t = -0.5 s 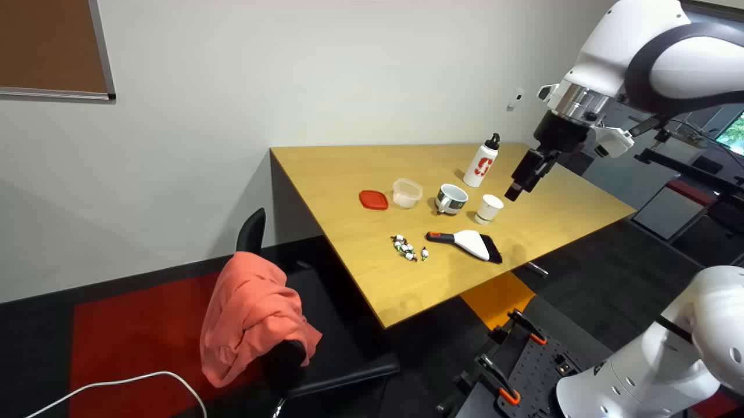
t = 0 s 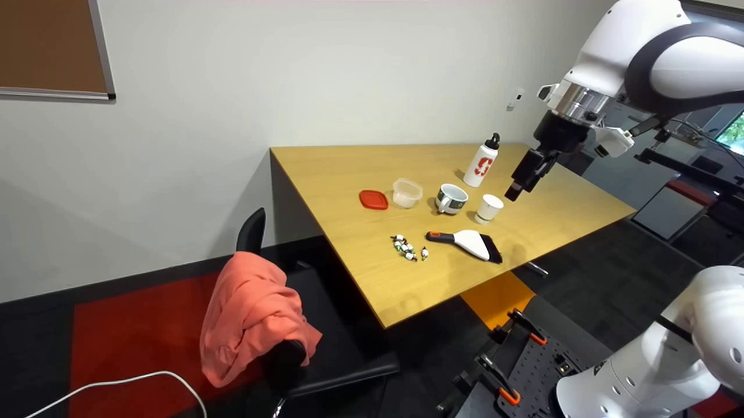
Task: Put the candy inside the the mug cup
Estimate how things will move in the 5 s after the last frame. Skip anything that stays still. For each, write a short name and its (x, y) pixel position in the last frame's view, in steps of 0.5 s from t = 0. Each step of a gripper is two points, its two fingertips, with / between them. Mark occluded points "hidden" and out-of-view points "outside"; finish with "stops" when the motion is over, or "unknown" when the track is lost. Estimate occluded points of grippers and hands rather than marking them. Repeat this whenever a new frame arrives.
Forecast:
gripper: (523, 190)/(509, 198) (511, 179)/(495, 184) (469, 188)/(449, 190) (455, 204)/(433, 205) (458, 209)/(435, 210) (465, 231)/(441, 226) (458, 241)/(434, 234) (452, 248)/(428, 241) (448, 253)/(424, 247) (443, 254)/(420, 249) (432, 256)/(419, 253)

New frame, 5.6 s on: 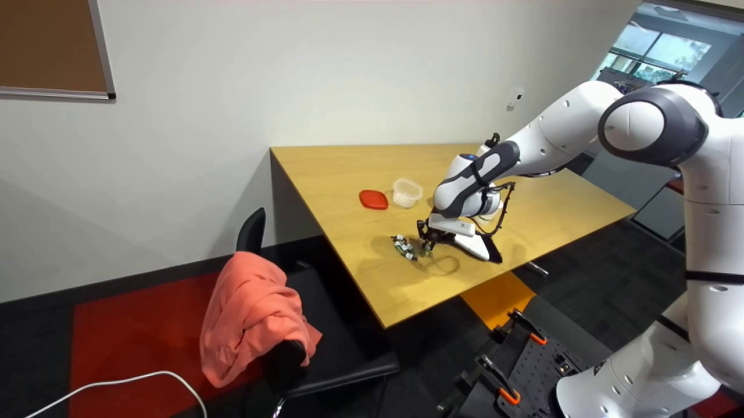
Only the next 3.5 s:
green and white wrapped candy: (424, 250) (442, 222) (459, 194) (462, 189) (462, 190) (457, 192) (455, 195) hidden
gripper: (430, 249)/(424, 247) (455, 211)/(449, 209) (467, 191)/(462, 188) (467, 190)/(462, 187) (469, 189)/(465, 186) (464, 190)/(457, 184) (467, 190)/(451, 177) (474, 187)/(457, 174)

